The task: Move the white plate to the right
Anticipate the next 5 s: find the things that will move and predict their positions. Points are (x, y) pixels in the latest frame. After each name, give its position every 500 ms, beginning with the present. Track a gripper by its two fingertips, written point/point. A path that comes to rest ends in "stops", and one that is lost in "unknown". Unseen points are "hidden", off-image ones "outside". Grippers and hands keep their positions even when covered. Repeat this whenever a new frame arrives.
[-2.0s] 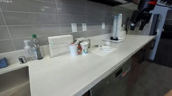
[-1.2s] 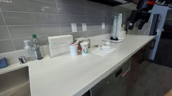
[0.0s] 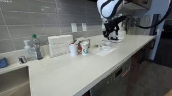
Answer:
gripper: (117, 35)/(109, 40) (111, 39)/(104, 44) (108, 41)/(101, 45) (110, 40)/(104, 46) (110, 40)/(106, 47) (109, 42)/(105, 49) (107, 42)/(104, 48) (105, 43)/(102, 49) (105, 44)/(103, 50) (105, 45)/(103, 49) (104, 48)/(103, 49)

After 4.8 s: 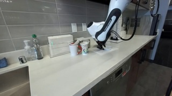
small white plate: (107, 48) (107, 47) (107, 47) (106, 45) (108, 43) (110, 41) (113, 39) (114, 39) (116, 39) (115, 40) (115, 41)
gripper: (105, 47)/(103, 49) (104, 48)/(104, 48) (104, 48)/(103, 48) (103, 46)/(102, 46) (106, 42)/(105, 43) (111, 38)/(110, 38) (112, 37)/(112, 38) (113, 37)/(112, 37) (115, 37)/(115, 38) (114, 40)/(114, 41) (115, 41)/(114, 41)

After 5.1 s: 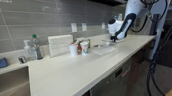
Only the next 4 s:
gripper: (115, 41)/(115, 42) (115, 43)/(115, 43) (114, 42)/(114, 43) (113, 43)/(113, 44) (113, 43)/(113, 44) (113, 41)/(112, 45) (114, 41)/(112, 45) (115, 40)/(111, 43) (115, 39)/(110, 41)

